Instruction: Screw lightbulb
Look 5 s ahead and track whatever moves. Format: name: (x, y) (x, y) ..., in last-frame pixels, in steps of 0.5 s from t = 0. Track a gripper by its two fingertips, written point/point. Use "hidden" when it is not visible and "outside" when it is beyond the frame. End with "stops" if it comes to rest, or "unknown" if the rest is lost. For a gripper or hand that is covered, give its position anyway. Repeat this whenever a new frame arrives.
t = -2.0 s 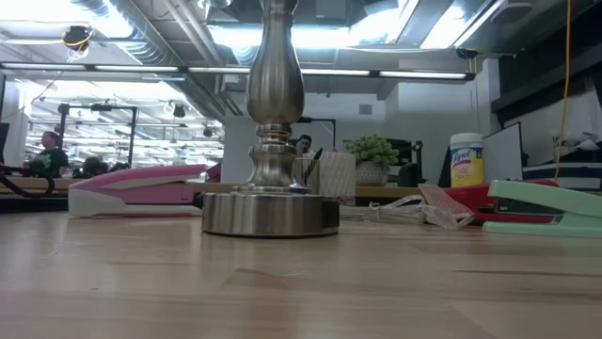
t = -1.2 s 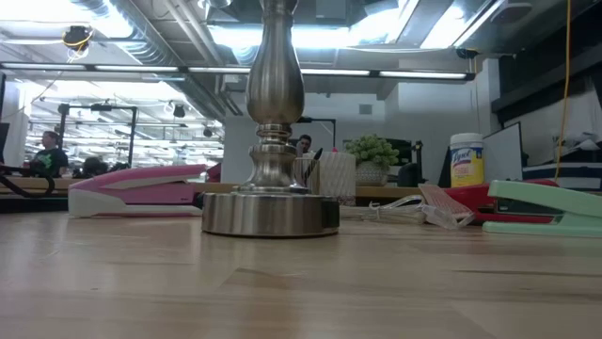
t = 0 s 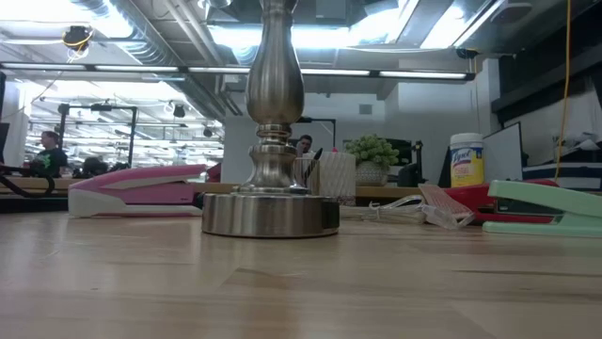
brushed metal lamp: (274, 132) (273, 132) (272, 132) (272, 132) (272, 130) (246, 129) (194, 127) (209, 129) (218, 127) (224, 126) (228, 125)
white power cord with tagged plug: (401, 210) (401, 210) (401, 210) (401, 210) (402, 210) (396, 210) (377, 210) (378, 210) (382, 211) stops

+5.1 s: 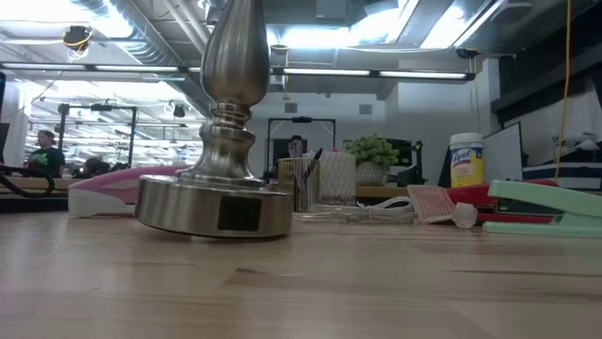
brushed metal lamp: (229, 124) (230, 125) (209, 124) (208, 124) (205, 121) (210, 121) (211, 121) (211, 121) (212, 121) (212, 121) (225, 119)
white lightbulb: hidden hidden hidden hidden hidden hidden (293, 91) (289, 164) (292, 179) (294, 199) (293, 200)
robot's right gripper: outside outside outside outside outside outside (295, 105)/(302, 109) (296, 182)/(302, 181) (299, 197)/(307, 193) (299, 196)/(309, 190) (273, 144)/(285, 145)

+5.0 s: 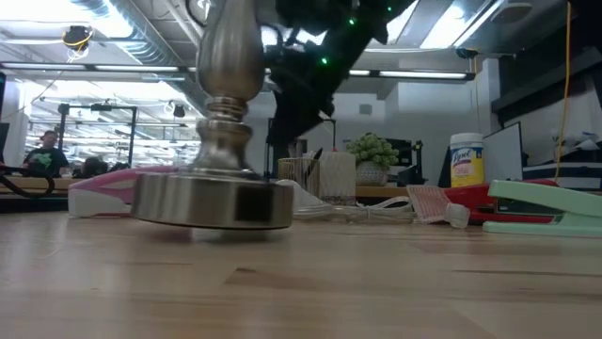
brushed metal lamp: (225, 119) (213, 127) (208, 130) stops
robot's right gripper: (273, 144)/(285, 145) (268, 124)/(281, 127) (265, 120)/(277, 123) (292, 57)/(301, 65) outside outside outside outside outside outside outside

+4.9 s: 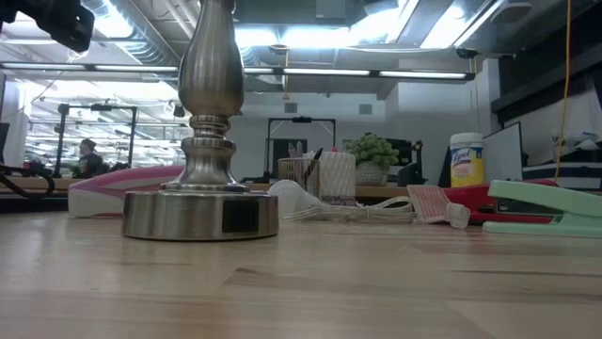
robot's left gripper: outside outside (112, 11)/outside (116, 36)/(73, 15) (113, 61)/(72, 31) (109, 87)/(68, 67) (123, 110)/(99, 100) (128, 115)/(112, 106) (125, 122)/(109, 113) stops
robot's right gripper: outside outside outside/(482, 20) (503, 56)/(481, 83) (502, 63)/(480, 85) (502, 65)/(480, 86) (500, 108)/(478, 121) (502, 146)/(480, 150) (502, 148)/(480, 152) (500, 93)/(478, 108) (505, 58)/(482, 81)

